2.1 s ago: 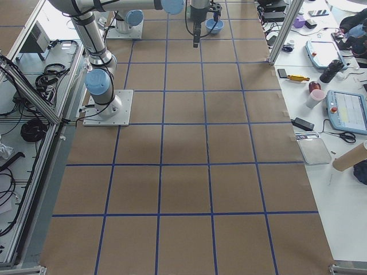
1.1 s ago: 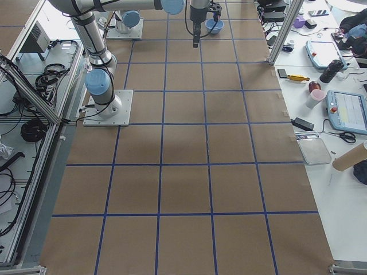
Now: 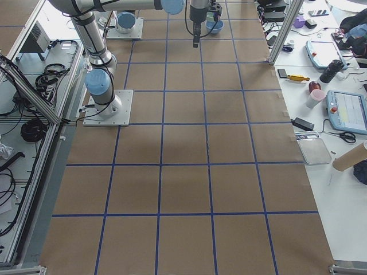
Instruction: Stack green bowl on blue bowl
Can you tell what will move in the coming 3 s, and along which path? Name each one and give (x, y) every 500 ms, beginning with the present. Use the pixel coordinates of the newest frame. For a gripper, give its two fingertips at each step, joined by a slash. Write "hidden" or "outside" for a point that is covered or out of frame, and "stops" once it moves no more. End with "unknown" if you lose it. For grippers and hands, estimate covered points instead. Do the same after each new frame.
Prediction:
green bowl: (213, 15) (214, 18) (214, 21) stops
right gripper: (213, 12)/(213, 10) (214, 15)/(214, 13) (215, 19)/(215, 16) (215, 21)/(215, 18) outside outside outside

